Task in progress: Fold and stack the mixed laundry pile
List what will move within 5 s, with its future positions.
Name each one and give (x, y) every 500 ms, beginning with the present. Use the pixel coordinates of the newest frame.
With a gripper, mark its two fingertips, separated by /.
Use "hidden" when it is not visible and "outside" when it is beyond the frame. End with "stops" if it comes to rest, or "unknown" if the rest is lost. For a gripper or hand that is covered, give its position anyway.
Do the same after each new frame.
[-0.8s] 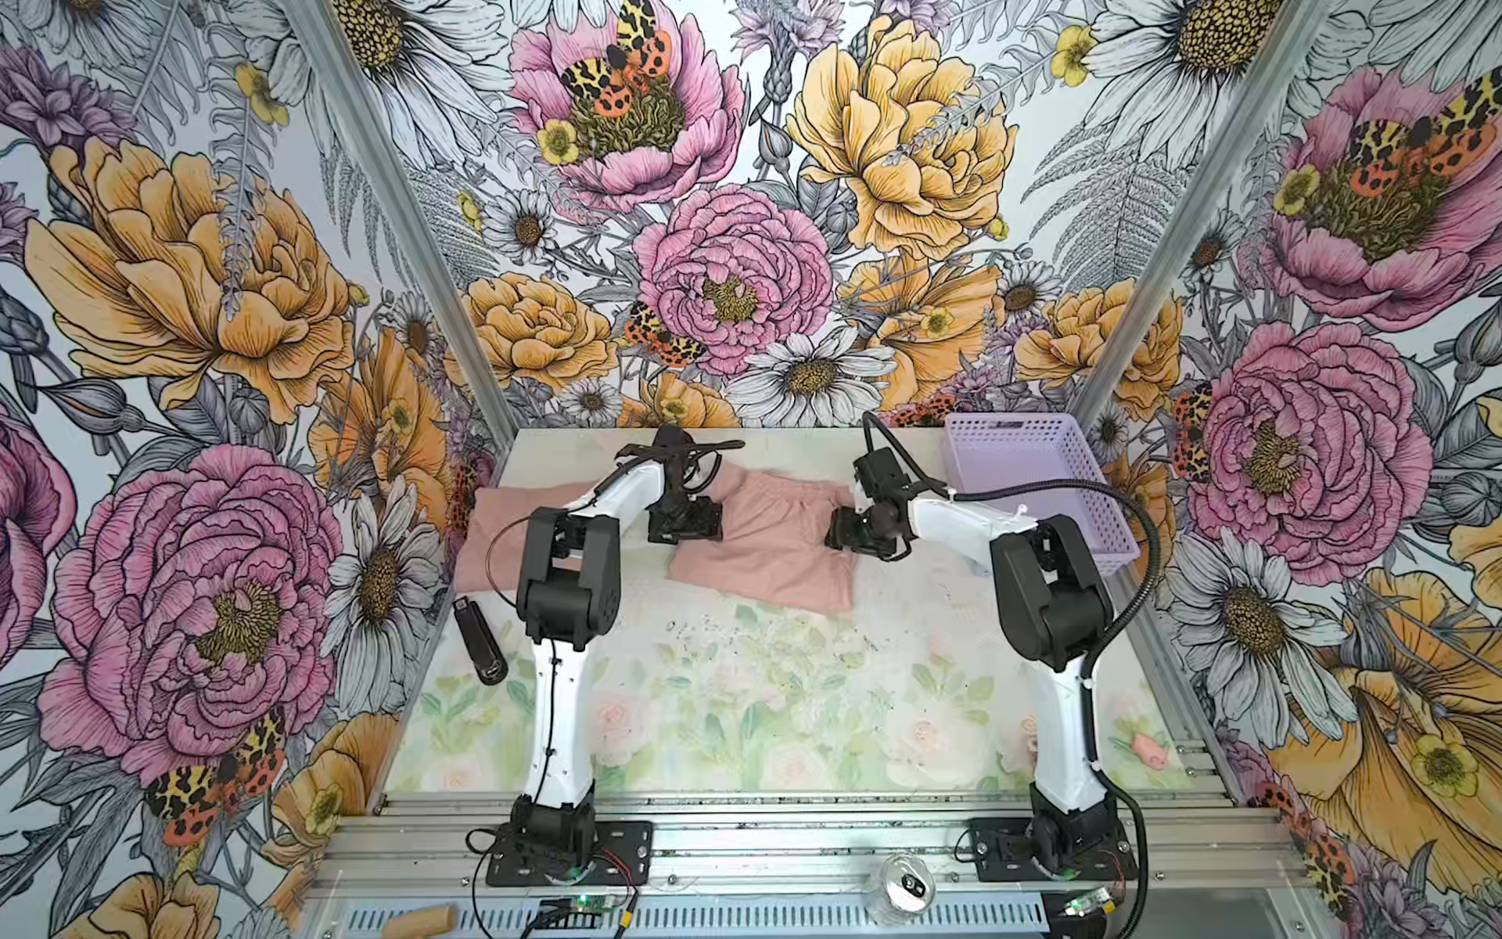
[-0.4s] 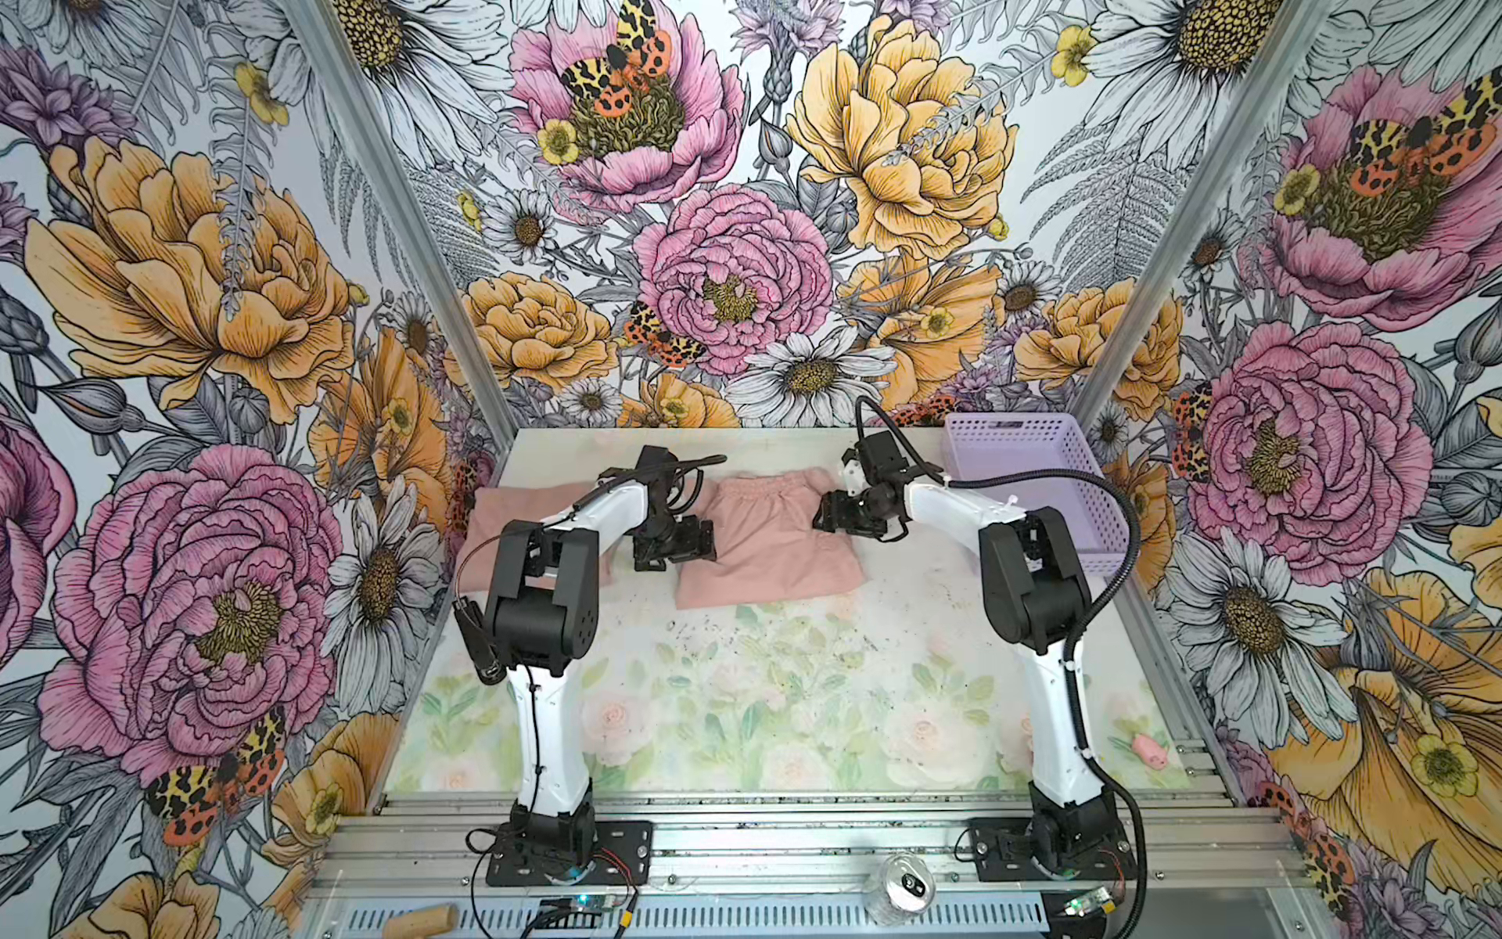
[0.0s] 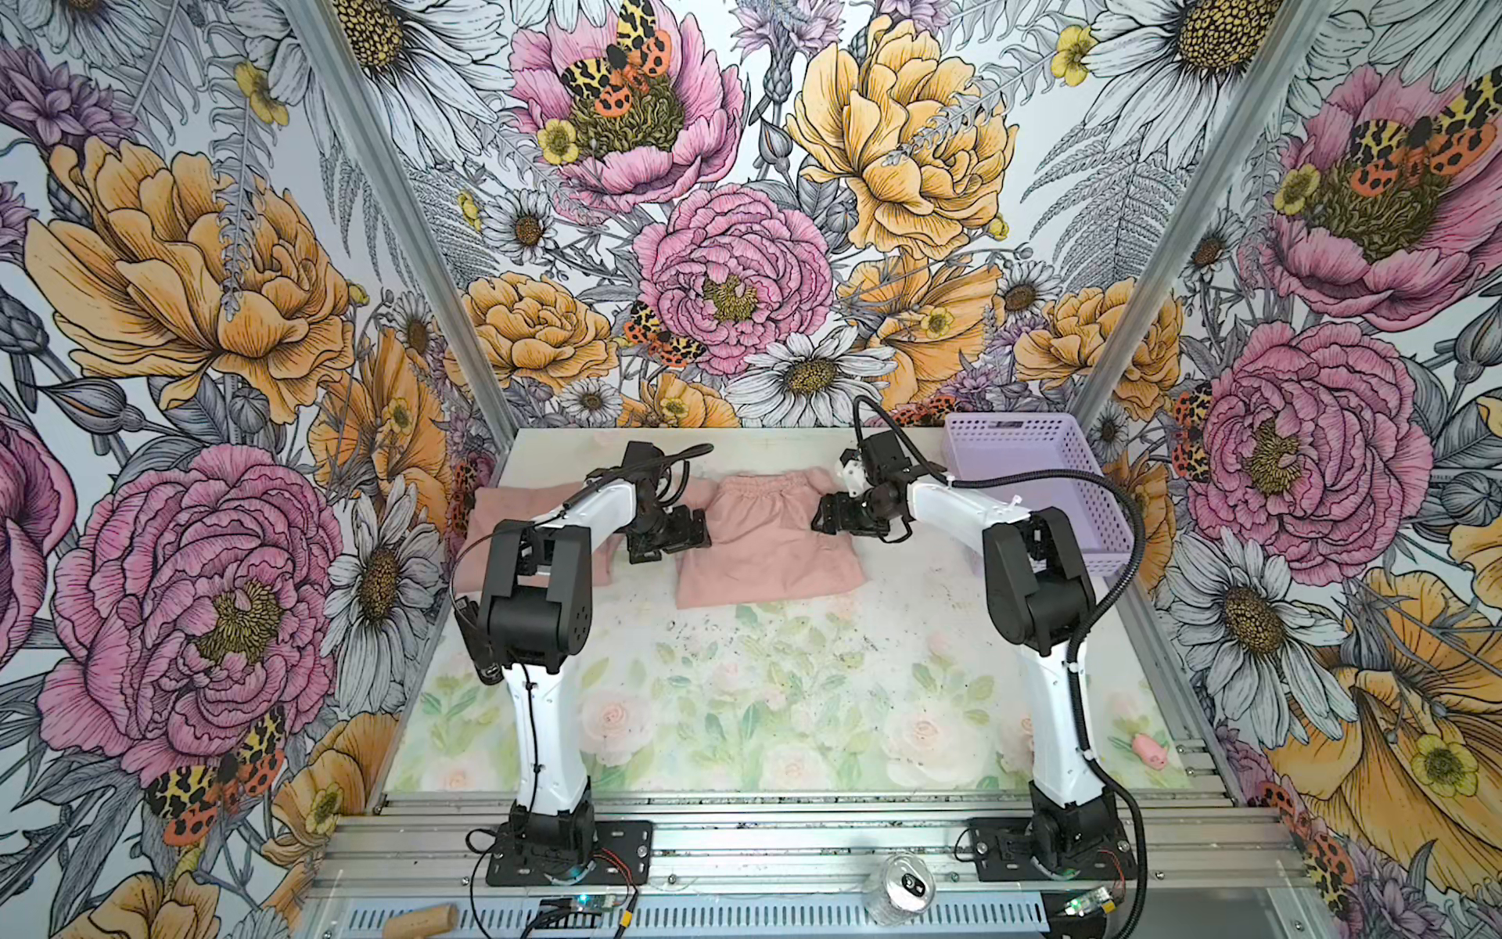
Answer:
folded pink shorts: (767, 540) (766, 538) (760, 538) (694, 523) (596, 504) (567, 510) (556, 523) stops
left gripper: (695, 533)/(706, 545) (696, 537)/(703, 546) (695, 540)/(700, 547) (623, 506)/(630, 513) (521, 492)/(528, 497) (492, 501)/(502, 506) (483, 514)/(496, 519) (526, 508)/(548, 510) (571, 512)/(598, 512) (587, 520)/(614, 520) (606, 540)/(644, 541)
right gripper: (812, 526)/(821, 514) (816, 527)/(823, 519) (810, 528)/(814, 521) (756, 526)/(761, 519) (661, 503)/(664, 496) (642, 511)/(645, 504) (643, 527)/(647, 520) (677, 528)/(682, 521) (725, 515)/(729, 508) (785, 495)/(789, 488) (888, 519)/(897, 506)

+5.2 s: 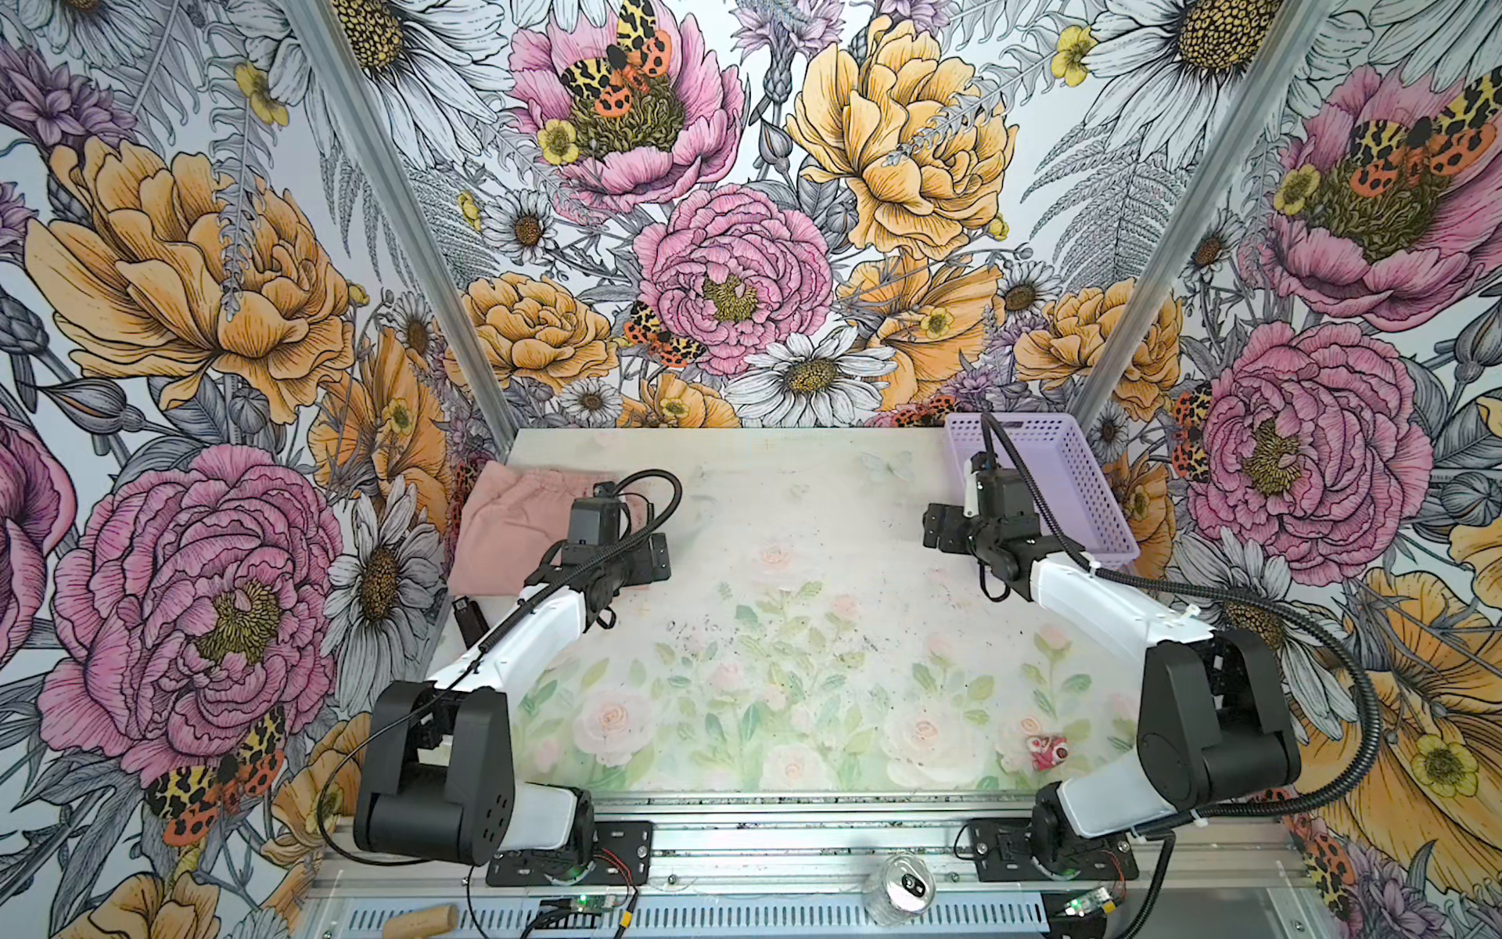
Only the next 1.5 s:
left gripper: (613, 549)/(655, 552) (579, 550)/(629, 550) (577, 541)/(629, 539) (575, 535)/(629, 533)
right gripper: (925, 528)/(936, 514) (959, 557)/(993, 545) (971, 546)/(1025, 544) (981, 542)/(1035, 542)

